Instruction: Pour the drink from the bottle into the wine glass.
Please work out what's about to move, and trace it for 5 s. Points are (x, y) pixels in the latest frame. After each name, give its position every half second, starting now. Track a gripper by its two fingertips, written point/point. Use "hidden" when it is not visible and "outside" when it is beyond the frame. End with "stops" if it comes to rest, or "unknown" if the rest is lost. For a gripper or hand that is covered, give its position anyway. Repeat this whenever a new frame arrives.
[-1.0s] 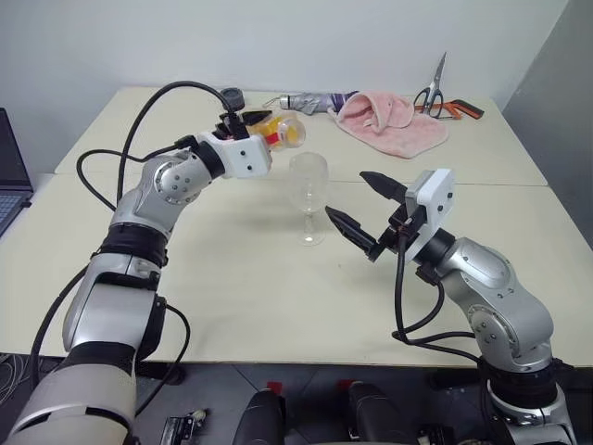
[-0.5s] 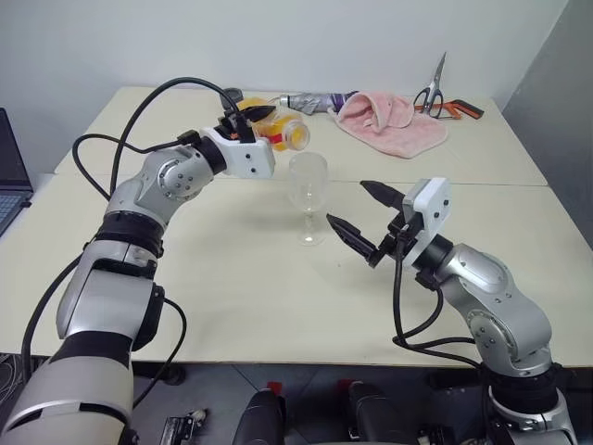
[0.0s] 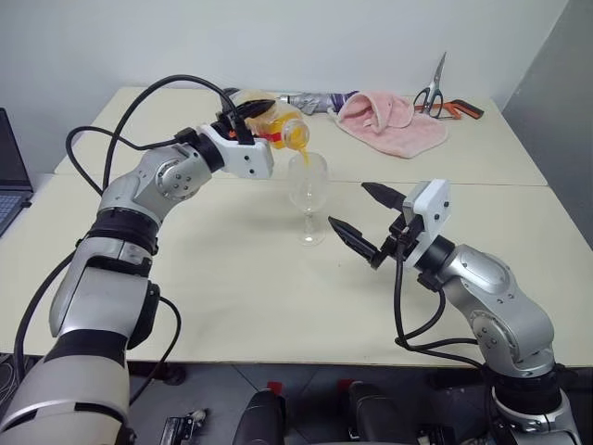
clear plastic bottle of orange drink: (264, 116) (263, 116) (262, 113) (261, 111) (262, 110) (263, 106) (264, 102) (263, 100) (268, 105) (275, 111) (255, 123)
left gripper: (275, 101)/(260, 135) (274, 101)/(259, 135) (272, 99)/(258, 134) (271, 96)/(258, 132) (271, 96)/(258, 131) (272, 91)/(259, 126) (273, 84)/(260, 121) (271, 83)/(259, 120) (276, 86)/(265, 122) (281, 90)/(271, 126) (260, 105)/(243, 134)
right gripper: (361, 184)/(328, 217) (360, 184)/(327, 217) (356, 186)/(323, 220) (350, 188)/(317, 222) (361, 190)/(328, 222) (372, 192)/(338, 226) (368, 197)/(335, 231) (366, 198)/(334, 233) (362, 201)/(330, 236) (358, 203)/(326, 238) (348, 202)/(320, 240)

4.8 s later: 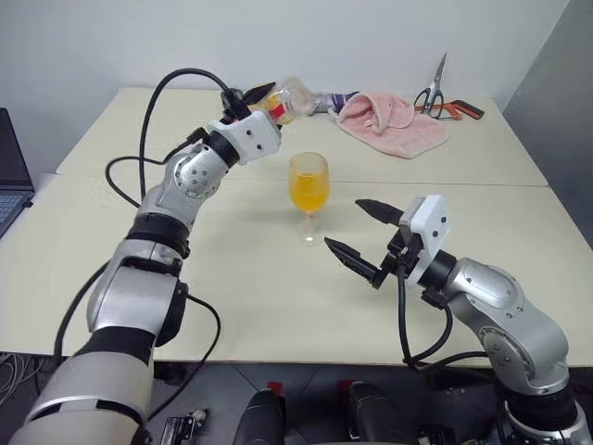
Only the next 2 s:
clear plastic bottle of orange drink: (275, 107) (226, 147) (201, 180) (197, 191) (196, 191)
left gripper: (276, 83)/(268, 121) (237, 139)/(206, 152) (216, 177)/(177, 180) (215, 193)/(169, 194) (219, 197)/(164, 198)
right gripper: (355, 201)/(324, 237) (337, 204)/(312, 245) (324, 210)/(303, 253) (319, 209)/(296, 249) (318, 206)/(294, 245)

